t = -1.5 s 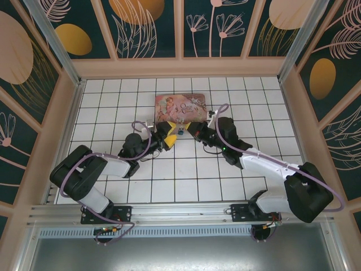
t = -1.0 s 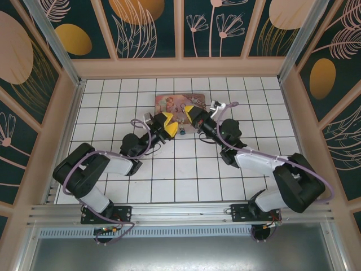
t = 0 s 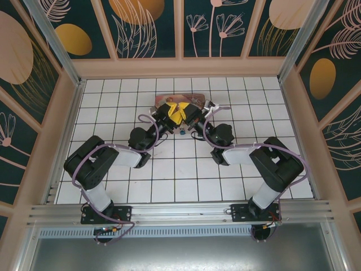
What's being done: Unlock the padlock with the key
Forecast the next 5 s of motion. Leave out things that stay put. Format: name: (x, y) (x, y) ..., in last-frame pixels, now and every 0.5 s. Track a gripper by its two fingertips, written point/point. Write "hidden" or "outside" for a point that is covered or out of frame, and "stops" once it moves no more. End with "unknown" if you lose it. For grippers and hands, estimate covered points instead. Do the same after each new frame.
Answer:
small silver key: (178, 106) (179, 106) (180, 106) (180, 107) (180, 107) (184, 115) (188, 119) (192, 122) stops
robot's left gripper: (182, 110)/(176, 104) (180, 108)/(177, 105) (179, 107)/(178, 106) (179, 108)/(176, 104) (178, 105)/(177, 104) (179, 110)/(179, 110) (190, 113)/(190, 113) (190, 119)/(190, 119) (191, 118)/(191, 118) stops
robot's right gripper: (181, 103)/(181, 104) (182, 105)/(182, 105) (183, 104)/(182, 105) (184, 106)/(184, 106) (183, 107)/(183, 107) (195, 111)/(193, 116) (203, 113)/(206, 116) (197, 122)/(199, 124) (195, 122)/(196, 123) (191, 121)/(192, 122) (191, 121)/(191, 121)

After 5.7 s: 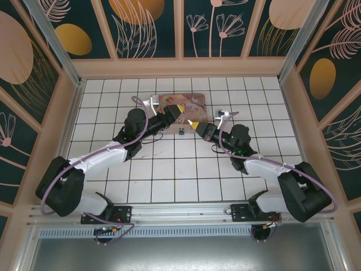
small silver key: (190, 122) (185, 122) (183, 124) (183, 123) (184, 120) (181, 121) (180, 121) (181, 122) (182, 122) (190, 112) (191, 110)
robot's left gripper: (178, 114)/(183, 108) (182, 118)/(186, 114) (183, 119)/(185, 117) (184, 118)/(184, 118) (183, 118)/(183, 117) (182, 117)/(182, 117) (182, 117)/(182, 117) (181, 117)/(182, 117) (181, 117)/(181, 117) (168, 123)/(178, 119) (169, 141)/(180, 142)
robot's right gripper: (193, 124)/(193, 124) (187, 123)/(187, 123) (185, 125)/(185, 125) (185, 124)/(185, 124) (186, 119)/(187, 120) (184, 120)/(185, 122) (182, 121)/(183, 122) (182, 121)/(182, 122) (182, 122)/(182, 122) (193, 115)/(193, 115) (193, 108)/(193, 108)

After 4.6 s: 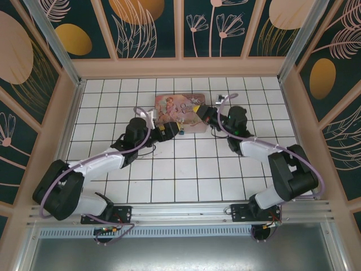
small silver key: (193, 108) (191, 110) (191, 113) (191, 113) (190, 112) (190, 112) (190, 112) (190, 112) (190, 112) (190, 115) (192, 132)
robot's left gripper: (167, 128)/(179, 125) (170, 141)/(181, 143) (174, 135)/(184, 137) (179, 129)/(189, 132) (183, 128)/(192, 131) (184, 127)/(193, 128) (184, 126)/(191, 126) (183, 126)/(189, 125) (183, 126)/(186, 125) (184, 126)/(184, 126) (182, 127)/(183, 127)
robot's right gripper: (194, 108)/(194, 108) (193, 110)/(193, 110) (192, 113)/(192, 113) (191, 112)/(191, 112) (191, 112)/(191, 112) (190, 111)/(191, 111) (190, 111)/(190, 111) (190, 111)/(190, 111) (190, 111)/(190, 111) (190, 111)/(190, 111) (191, 133)/(191, 133)

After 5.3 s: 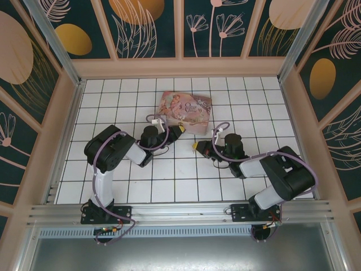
small silver key: (193, 150) (190, 146) (188, 143) (187, 141) (186, 138) (186, 136) (185, 136) (184, 135) stops
robot's right gripper: (194, 145)/(194, 145) (192, 142)/(192, 142) (188, 139)/(188, 139) (188, 138)/(188, 138) (187, 136)/(187, 136) (187, 134)/(187, 134) (187, 135)/(187, 135) (186, 134)/(186, 134) stops

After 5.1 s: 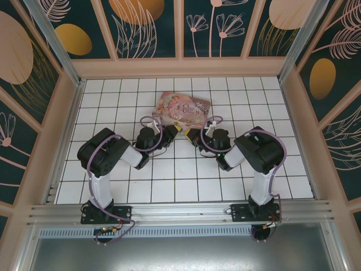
pink illustrated box: (181, 113) (180, 111) (178, 110) (176, 108) (173, 106) (175, 108) stops
small blue padlock: (180, 130) (179, 128) (178, 126) (177, 124) (175, 123) (178, 125) stops
small silver key: (184, 133) (183, 130) (182, 128) (180, 127) (179, 125) (182, 126) (180, 126) stops
robot's left gripper: (180, 129)/(180, 128) (178, 127)/(179, 126) (178, 125)/(178, 124) (177, 122)/(177, 121) (175, 122)/(176, 121) (178, 124)/(178, 123) (177, 126)/(177, 125) stops
robot's right gripper: (185, 132)/(185, 132) (184, 129)/(184, 129) (183, 126)/(183, 126) (182, 124)/(182, 124) (180, 123)/(180, 123) (184, 122)/(184, 122) (183, 125)/(183, 125) stops

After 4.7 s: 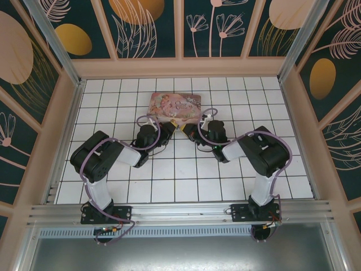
pink illustrated box: (174, 110) (173, 109) (172, 108) (171, 107) (170, 108) (169, 108) (178, 111) (186, 115) stops
small blue padlock: (177, 126) (176, 126) (174, 125) (173, 125) (174, 124) (174, 125) (180, 128) (183, 133) (184, 133) (183, 132) (183, 131)
robot's left gripper: (176, 126)/(177, 125) (176, 126)/(177, 125) (176, 125)/(177, 124) (173, 124)/(174, 123) (174, 123)/(174, 122) (174, 123)/(174, 122) (180, 128)/(181, 127) (184, 133)/(185, 133) stops
robot's right gripper: (182, 127)/(182, 127) (182, 127)/(182, 127) (181, 125)/(181, 125) (178, 124)/(178, 124) (178, 121)/(178, 121) (177, 121)/(177, 121) (182, 124)/(185, 130) (185, 134)/(193, 134) (192, 143)/(199, 140) (191, 142)/(197, 139) (189, 138)/(194, 135)

